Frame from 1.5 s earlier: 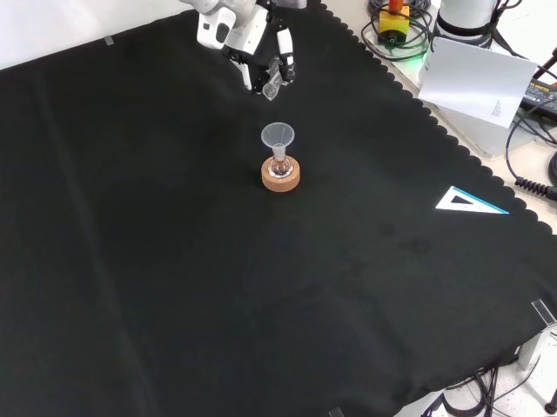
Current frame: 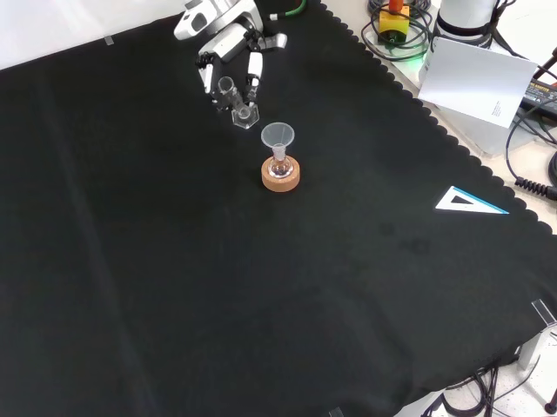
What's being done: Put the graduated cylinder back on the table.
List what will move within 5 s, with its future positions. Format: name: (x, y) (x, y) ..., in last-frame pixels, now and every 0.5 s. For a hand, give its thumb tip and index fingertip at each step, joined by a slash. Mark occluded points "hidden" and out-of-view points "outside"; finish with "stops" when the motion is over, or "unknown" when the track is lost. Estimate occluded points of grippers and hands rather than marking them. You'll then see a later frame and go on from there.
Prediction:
clear graduated cylinder: (237, 102) (227, 113) (217, 123) (209, 132) (211, 135) (209, 135) (207, 133) (206, 132) (205, 133) (205, 133) (199, 131)
white five-fingered robot hand: (248, 102)/(224, 106) (238, 114)/(215, 117) (229, 126)/(206, 129) (221, 137)/(199, 139) (223, 140)/(200, 142) (220, 140)/(198, 141) (218, 139)/(196, 139) (217, 137)/(194, 138) (216, 137)/(192, 138) (216, 137)/(191, 139) (210, 133)/(185, 137)

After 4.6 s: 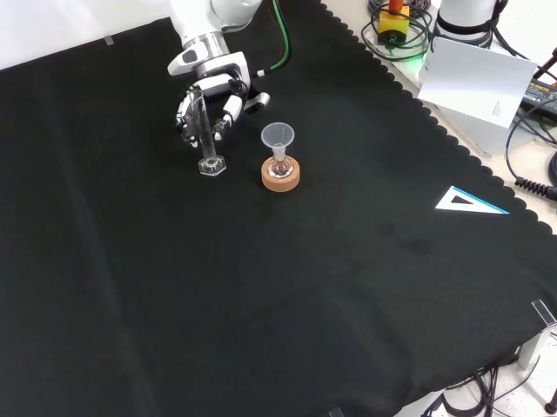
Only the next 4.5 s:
clear graduated cylinder: (205, 133) (197, 131) (193, 129) (193, 128) (192, 132) (189, 139) (187, 137) stops
white five-fingered robot hand: (216, 137)/(191, 139) (208, 132)/(183, 136) (203, 129)/(178, 134) (203, 128)/(179, 133) (202, 125)/(178, 131) (197, 120)/(173, 127) (193, 113)/(168, 117) (192, 89)/(163, 91) (196, 53)/(164, 55) (201, 18)/(166, 19)

